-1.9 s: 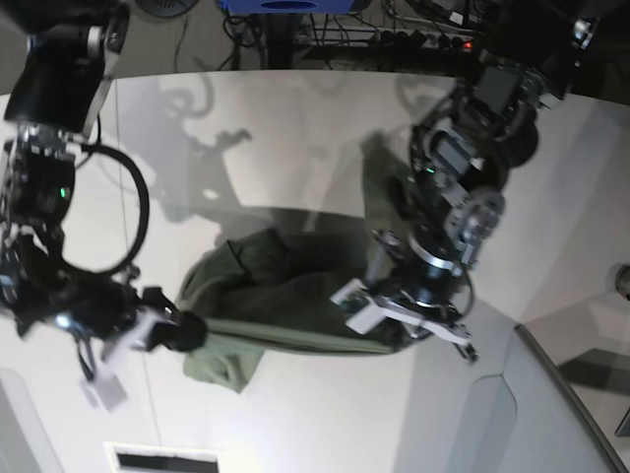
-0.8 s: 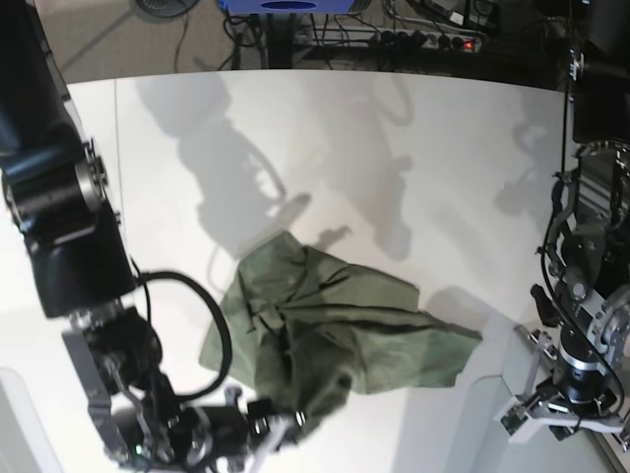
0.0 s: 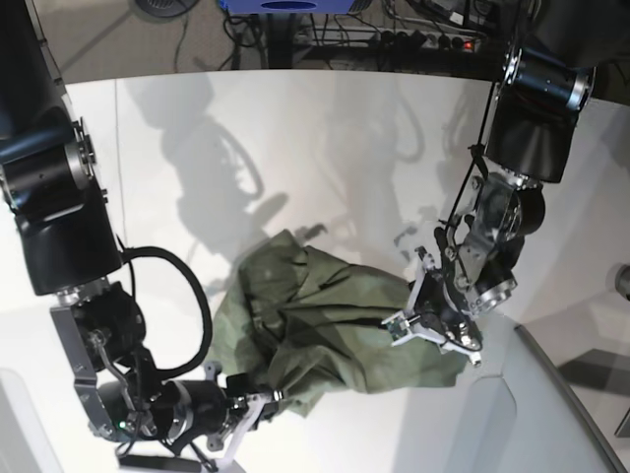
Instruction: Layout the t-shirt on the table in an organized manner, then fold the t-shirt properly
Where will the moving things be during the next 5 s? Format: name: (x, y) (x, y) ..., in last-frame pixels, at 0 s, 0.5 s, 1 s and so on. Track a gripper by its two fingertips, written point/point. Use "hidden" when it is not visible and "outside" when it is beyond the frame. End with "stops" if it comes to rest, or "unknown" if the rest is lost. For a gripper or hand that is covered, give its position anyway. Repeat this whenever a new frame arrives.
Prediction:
green t-shirt: (328, 326) (328, 326) (328, 326) (328, 326) (325, 328) (325, 347) (366, 393) (387, 387) (400, 423) (339, 413) (286, 357)
robot's left gripper: (430, 339)/(420, 318) (393, 344)/(382, 325) (378, 335)/(367, 316) (383, 354)/(371, 336) (380, 346)/(378, 344) (411, 438)/(409, 436) outside outside outside outside (348, 289)/(349, 287)
robot's right gripper: (280, 406)/(277, 407) (284, 407)/(280, 407) (283, 407)/(280, 407) (283, 407)/(280, 407) (283, 400)/(280, 401) (255, 411)/(251, 411) outside outside outside (198, 461)/(195, 463) (143, 300)/(140, 300)

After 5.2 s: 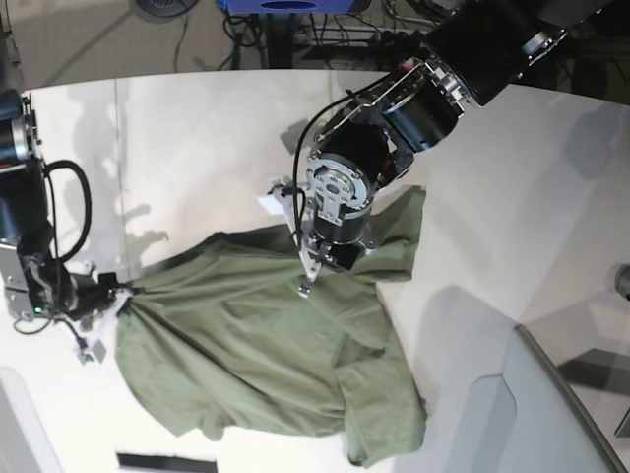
green t-shirt: (280, 336) (280, 336) (279, 334) (269, 327) (258, 318) (246, 309) (208, 295) (177, 284) stops
robot's left gripper: (330, 270)/(331, 268) (256, 298)/(261, 282) (396, 339)/(395, 338) (461, 283)/(460, 282) (460, 290)/(459, 290) (464, 281)/(463, 281) (462, 284)/(462, 284) (511, 213)/(511, 213) (546, 201)/(545, 201) (544, 208)/(543, 208) (537, 215)/(537, 215)
robot's right gripper: (130, 305)/(126, 305) (95, 334)/(62, 324) (205, 300)/(205, 300) (234, 258)/(234, 258) (222, 223)/(222, 223) (121, 215)/(120, 215) (52, 211)/(52, 211) (243, 337)/(223, 336) (238, 315)/(207, 311) (252, 297)/(236, 295) (265, 296)/(262, 296)

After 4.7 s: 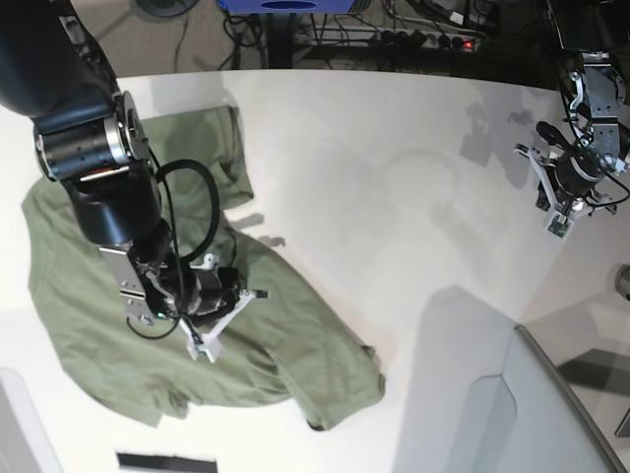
green t-shirt: (177, 284) (180, 279) (187, 274) (187, 274) (188, 274) (198, 265) (223, 241) (231, 236) stops
robot's left gripper: (544, 208)/(543, 208) (524, 211)/(524, 211) (522, 221)/(522, 221) (522, 205)/(522, 204) (521, 209)/(521, 209) (522, 208)/(521, 208) (524, 220)/(523, 219) (524, 216)/(523, 216) (433, 278)/(425, 271) (393, 326)/(370, 306) (332, 298)/(311, 278)
robot's right gripper: (244, 296)/(240, 295) (280, 271)/(277, 272) (311, 210)/(281, 213) (267, 327)/(239, 323) (284, 288)/(257, 283) (289, 289)/(287, 289) (344, 202)/(343, 203) (336, 218)/(309, 221) (221, 227)/(220, 227) stops

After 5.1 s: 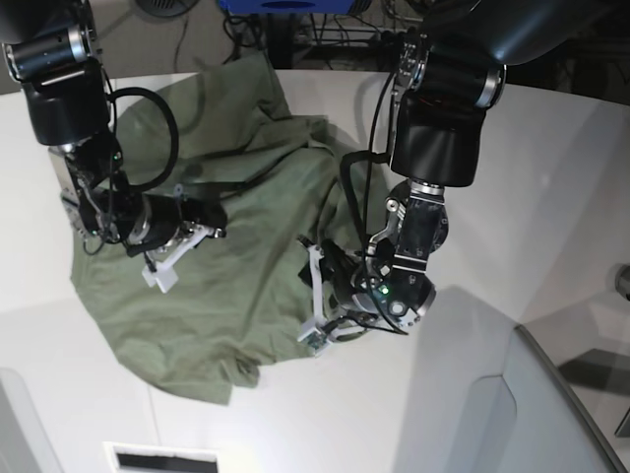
green t-shirt: (231, 236) (231, 236) (231, 236) (232, 236) (245, 235) (253, 235) (253, 235) (256, 232) (272, 219) (276, 215) (279, 215)
robot's left gripper: (331, 298)/(309, 278) (333, 301)/(310, 285) (336, 297)/(330, 293) (347, 302)/(346, 302) (449, 262)/(448, 261) (508, 136)/(507, 136) (469, 224)/(454, 215) (437, 223)/(437, 223) (491, 146)/(491, 146) (511, 178)/(510, 178) (442, 266)/(441, 265)
robot's right gripper: (222, 225)/(221, 225) (222, 225)/(221, 225) (222, 225)/(221, 225) (222, 225)/(221, 225) (221, 230)/(220, 230) (210, 246)/(209, 246) (212, 242)/(211, 242) (212, 240)/(211, 240) (209, 242)/(208, 242) (194, 251)/(193, 250) (197, 249)/(196, 248)

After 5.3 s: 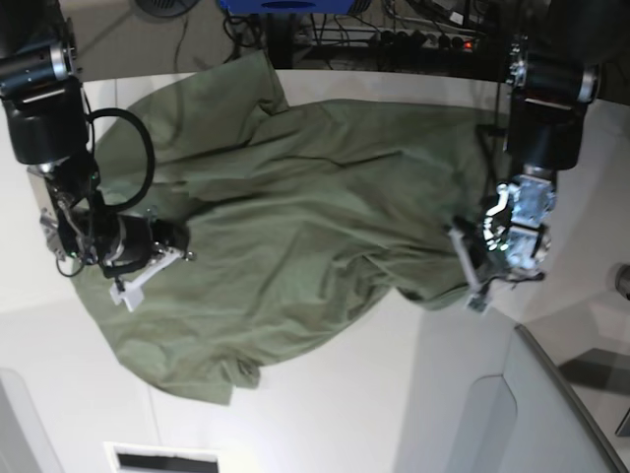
green t-shirt: (281, 215) (302, 210) (302, 210) (303, 209) (305, 208) (306, 207) (294, 201) (283, 195) (271, 189) stops
robot's left gripper: (478, 258)/(478, 258) (514, 215)/(514, 215) (487, 266)/(487, 266) (494, 251)/(494, 251) (522, 235)/(522, 234) (486, 211)/(486, 211) (480, 211)/(480, 211) (486, 228)/(486, 228) (465, 269)/(465, 269) (492, 206)/(491, 206) (492, 177)/(492, 177)
robot's right gripper: (188, 249)/(187, 249) (173, 255)/(173, 255) (221, 292)/(220, 292) (195, 273)/(194, 273) (154, 253)/(153, 252) (193, 281)/(192, 280) (150, 256)/(150, 255) (110, 204)/(110, 203) (214, 268)/(213, 268) (262, 299)/(261, 299) (237, 268)/(236, 268)

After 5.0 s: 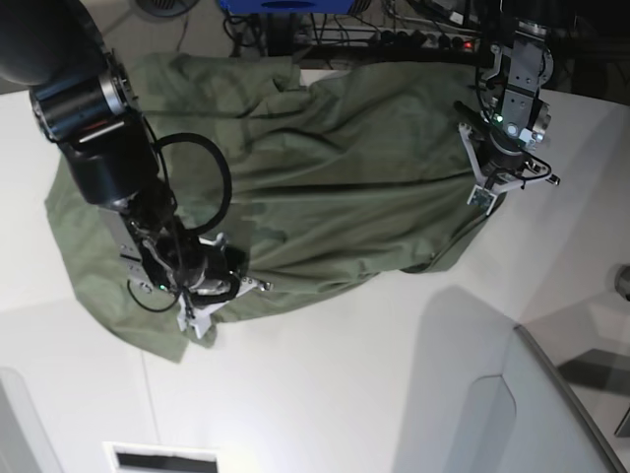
robot's left gripper: (492, 177)/(492, 177) (509, 222)/(508, 222) (508, 210)/(508, 210) (509, 209)/(509, 209) (510, 221)/(509, 221) (483, 265)/(483, 265) (465, 276)/(442, 266) (479, 266)/(456, 255) (476, 250)/(453, 240) (480, 258)/(458, 248) (468, 251)/(467, 251)
robot's right gripper: (237, 268)/(236, 268) (230, 301)/(221, 297) (262, 311)/(231, 304) (243, 302)/(241, 302) (278, 322)/(277, 322) (267, 330)/(266, 330) stops

